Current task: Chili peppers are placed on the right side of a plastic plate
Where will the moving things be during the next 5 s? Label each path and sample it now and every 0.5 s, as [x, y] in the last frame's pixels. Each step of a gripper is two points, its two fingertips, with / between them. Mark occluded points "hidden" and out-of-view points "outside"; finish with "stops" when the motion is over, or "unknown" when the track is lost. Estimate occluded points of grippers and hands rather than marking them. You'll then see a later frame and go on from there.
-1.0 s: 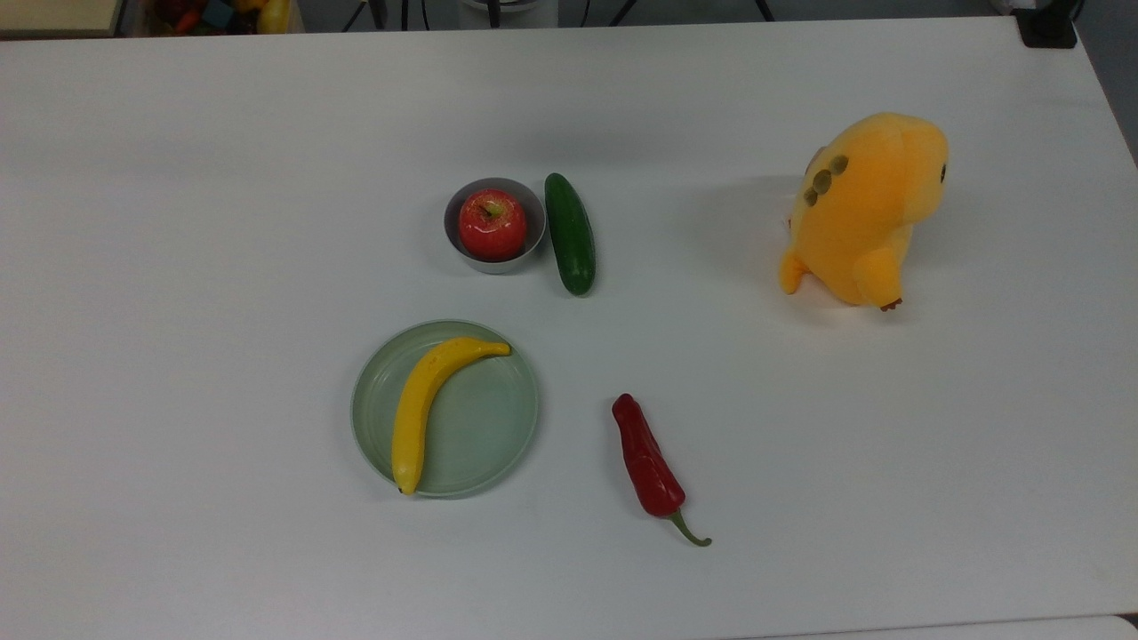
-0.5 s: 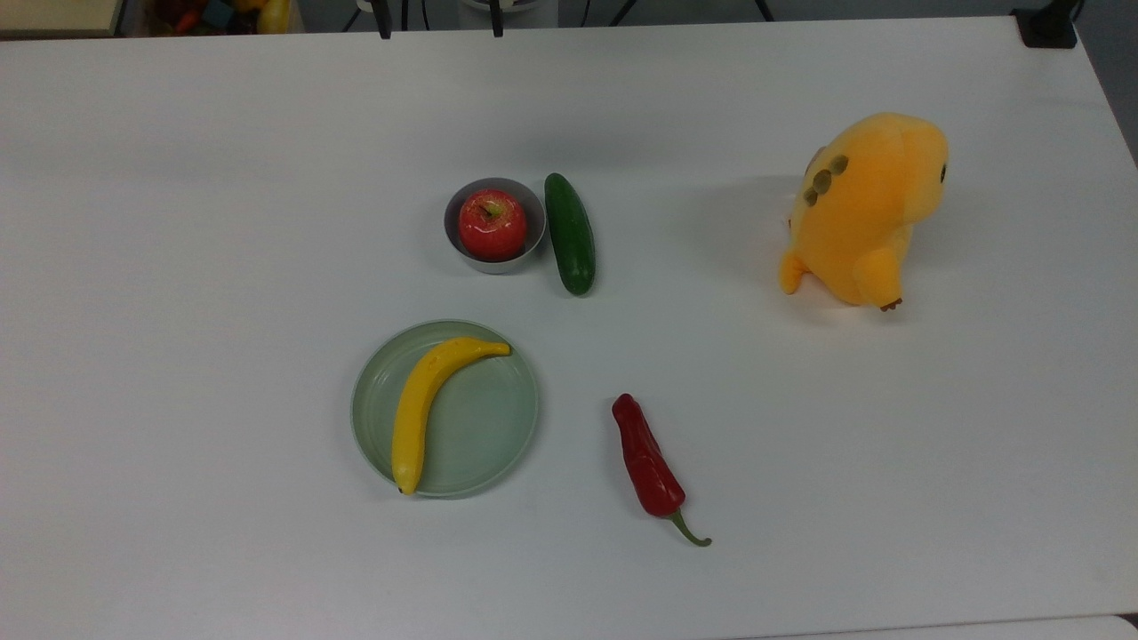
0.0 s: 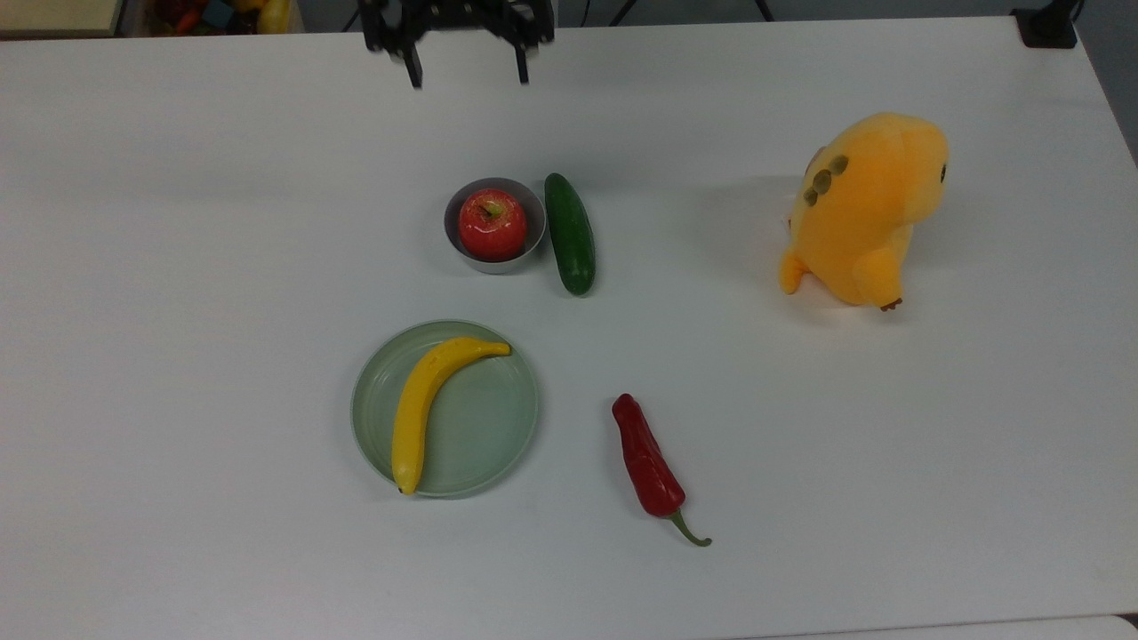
red chili pepper: [651, 466] [651, 466] [651, 466] [651, 466] [651, 466] [651, 466] [645, 471] [639, 473] [547, 464] [374, 428] [243, 404]
gripper: [422, 85]/[518, 80] [495, 216]/[591, 207] [542, 309]/[634, 299] [557, 385]/[644, 379] [576, 425]/[661, 424] [594, 432]/[674, 430] [616, 442]/[649, 440] [616, 442]/[643, 442] [542, 432]/[573, 434] [361, 385]/[392, 393] [226, 360]/[256, 367]

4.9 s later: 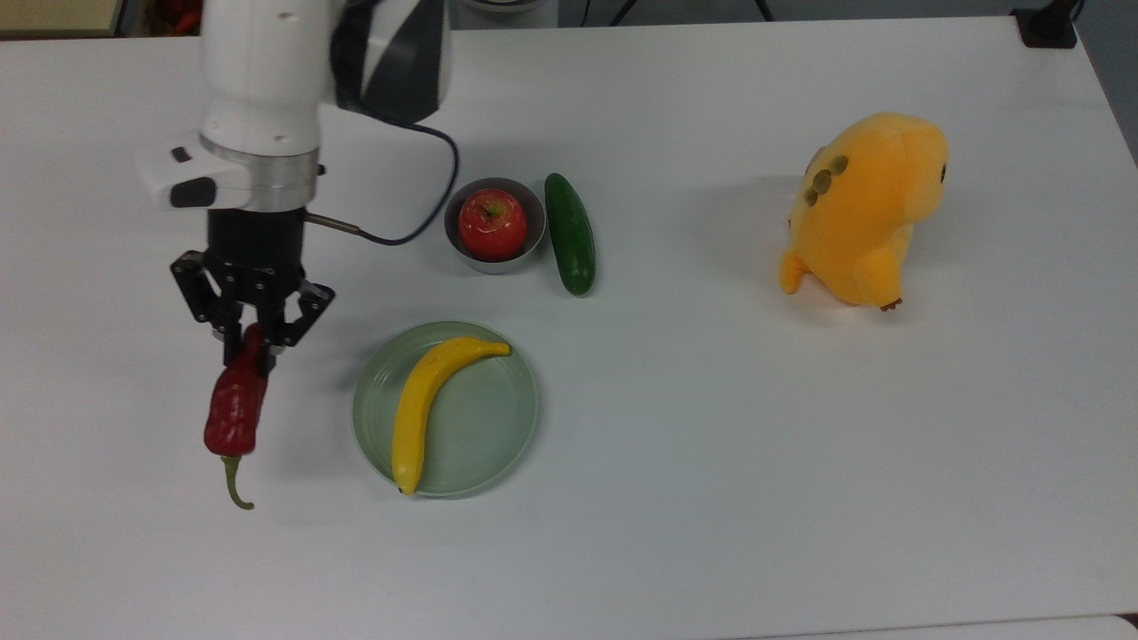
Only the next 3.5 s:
red chili pepper: [236, 405] [267, 400] [279, 398] stops
gripper: [234, 363]/[264, 371] [257, 361]/[284, 365] [270, 364]/[301, 369] [233, 348]/[317, 362] [234, 243]/[327, 265] [320, 23]/[408, 46] outside/[528, 2] [428, 28]/[528, 27]

